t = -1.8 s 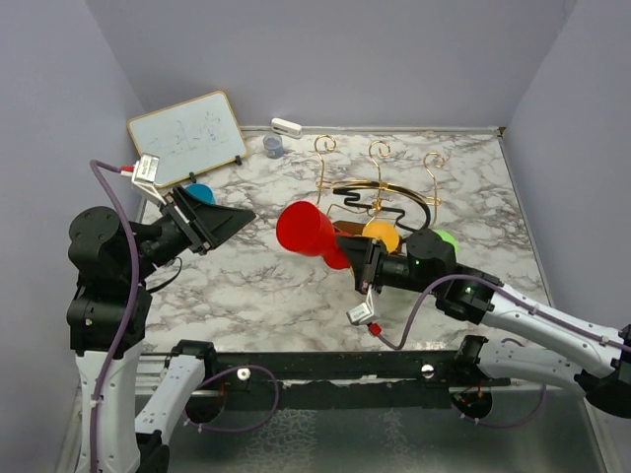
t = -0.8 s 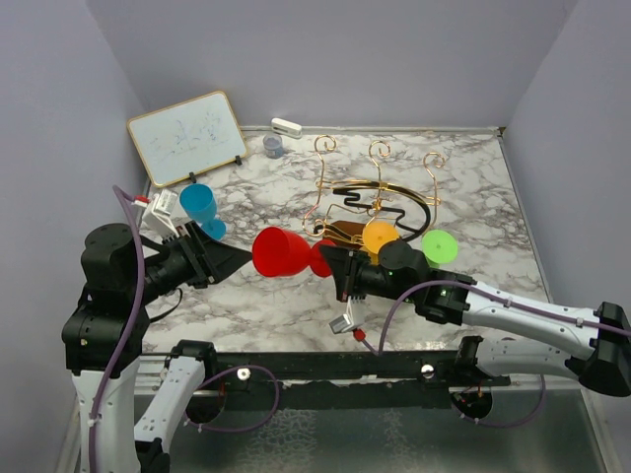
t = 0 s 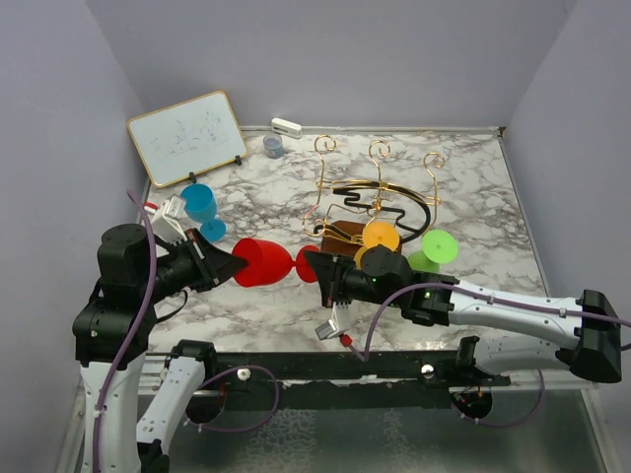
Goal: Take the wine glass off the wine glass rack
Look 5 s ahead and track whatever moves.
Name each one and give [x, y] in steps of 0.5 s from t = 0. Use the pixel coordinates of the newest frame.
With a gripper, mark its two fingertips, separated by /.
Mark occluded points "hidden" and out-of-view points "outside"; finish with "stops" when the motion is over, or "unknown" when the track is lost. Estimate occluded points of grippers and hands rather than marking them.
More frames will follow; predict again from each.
red wine glass: [268, 262] [255, 256] [237, 163] [244, 133] [248, 152] [245, 176] [245, 186] stops
robot's left gripper: [246, 260]/[247, 260] [225, 246]/[225, 246] [191, 165]/[192, 165] [222, 111]/[222, 111] [226, 146]/[226, 146] [226, 163]/[227, 163] [219, 180]/[233, 178] [193, 176]/[212, 170] [212, 231]/[229, 228] stops
robot's right gripper: [303, 255]/[302, 255] [303, 246]/[298, 244] [320, 249]/[316, 244] [343, 220]/[347, 210] [348, 199]/[356, 191] [367, 217]/[375, 210] [372, 222]/[379, 215] [348, 248]/[358, 232] [342, 119]/[354, 116] [436, 164]/[441, 167] [413, 233]/[418, 234]

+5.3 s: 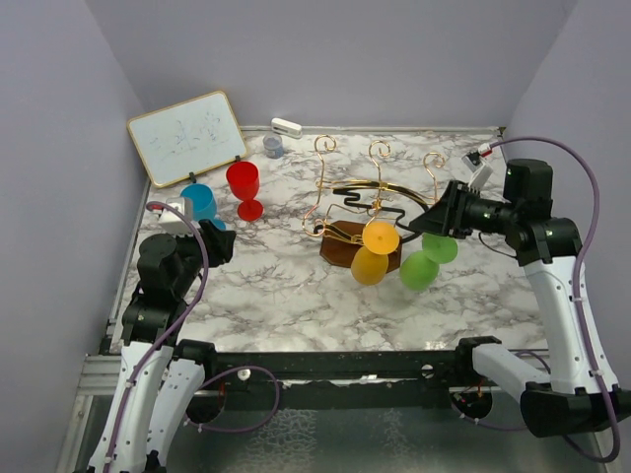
orange wine glass: [374, 253] [374, 253] [374, 253] [376, 251] [380, 247] [383, 239] [384, 235] [377, 230] [370, 228] [368, 230] [365, 235]
robot's right gripper: [411, 224]/[417, 225] [398, 226]/[406, 226] [391, 230]/[400, 229] [381, 235]/[389, 234] [381, 230]/[383, 230] [380, 228]/[381, 228] [380, 222]/[381, 222] [375, 216]/[376, 216] [374, 216]/[375, 216] [371, 220]/[372, 220] [367, 225]/[367, 225]

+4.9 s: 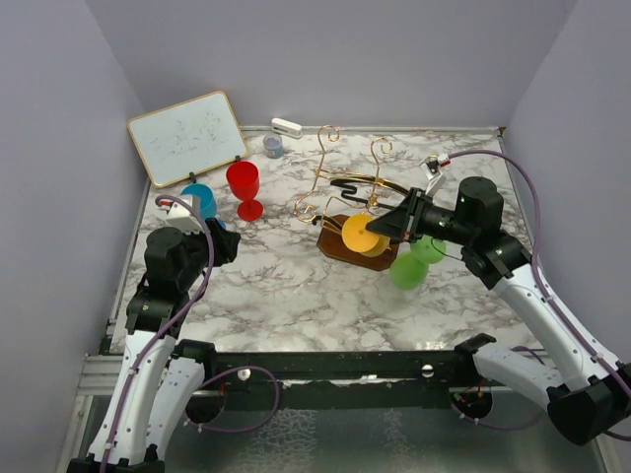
orange wine glass: [366, 236] [364, 232] [374, 229] [383, 226] [375, 249] [370, 273] [364, 257] [373, 167] [353, 148] [320, 203] [306, 245]
robot's left gripper: [223, 235]/[238, 234] [223, 235]/[239, 234] [223, 235]/[239, 234] [223, 235]/[239, 234] [224, 235]/[240, 234] [224, 235]/[240, 234] [224, 235]/[240, 234] [224, 235]/[240, 234] [222, 236]/[237, 233] [214, 205]/[227, 200] [233, 244]/[246, 239]
robot's right gripper: [368, 225]/[368, 225] [364, 220]/[364, 221] [375, 208]/[376, 208] [388, 214]/[389, 214] [379, 237]/[380, 237] [377, 265]/[377, 265] [384, 262]/[384, 262] [408, 187]/[408, 186] [355, 182]/[356, 181] [333, 258]/[333, 256] [324, 313]/[324, 312]

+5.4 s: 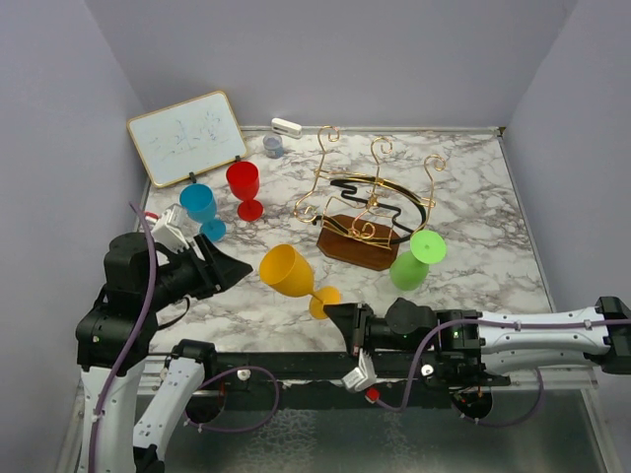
orange wine glass: [296, 279] [282, 291] [269, 282] [248, 252] [228, 237] [218, 232] [214, 231] stops
robot's left gripper: [238, 270]/[251, 266] [243, 280]/[256, 275] [250, 284]/[250, 283] [223, 254]/[223, 254] [205, 236]/[205, 236] [191, 227]/[192, 227] [192, 233]/[203, 229] [170, 224]/[183, 219] [190, 239]/[202, 235] [196, 239]/[209, 236] [200, 239]/[212, 236]
robot's right gripper: [324, 309]/[323, 309] [312, 317]/[312, 317] [310, 316]/[309, 316] [327, 322]/[318, 317] [332, 319]/[324, 312] [335, 317]/[327, 309] [335, 317]/[328, 308] [302, 306]/[297, 292] [326, 95]/[340, 84] [433, 150]/[446, 149] [393, 152]/[404, 150]

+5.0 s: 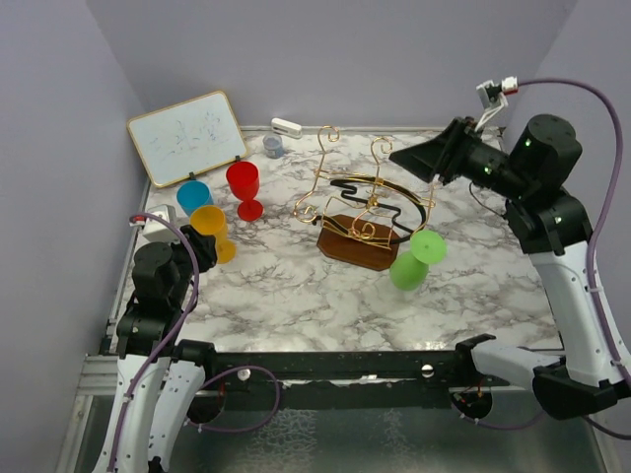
green wine glass: [417, 260] [417, 260] [417, 260] [415, 260] [413, 259] [425, 257] [427, 248] [425, 248] [418, 251] [423, 245] [435, 233]
robot's right gripper: [393, 154]/[403, 152] [485, 133]/[494, 144] [453, 219]/[460, 230] [438, 245]/[445, 254] [436, 249]/[439, 253] [437, 248]/[438, 249] [440, 238]/[441, 239] [438, 237]/[438, 238] [431, 245]/[432, 245] [432, 240]/[432, 240] [438, 225]/[439, 226]

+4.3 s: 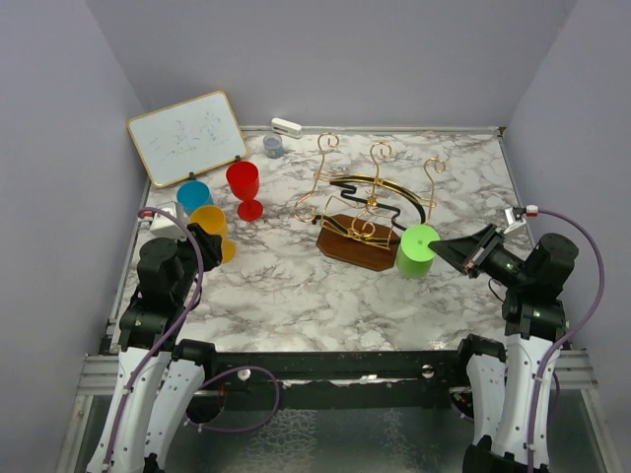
green wine glass: [417, 251] [429, 239] [446, 220] [475, 171] [377, 209] [307, 250] [298, 293] [289, 295] [277, 304] [271, 303] [254, 271]
robot's left gripper: [207, 238]/[219, 236] [207, 238]/[219, 236] [207, 238]/[219, 236] [207, 238]/[219, 236] [209, 239]/[220, 236] [205, 220]/[217, 216] [237, 271]/[248, 268] [247, 286]/[256, 283] [249, 291]/[259, 288] [253, 296]/[259, 294] [228, 269]/[229, 269]
robot's right gripper: [432, 243]/[432, 243] [434, 233]/[434, 233] [457, 215]/[457, 216] [478, 161]/[479, 161] [359, 185]/[359, 184] [320, 321]/[320, 320] [324, 329]/[323, 329] [316, 328]/[316, 327] [307, 332]/[306, 331] [303, 330]/[302, 329] [321, 324]/[314, 316]

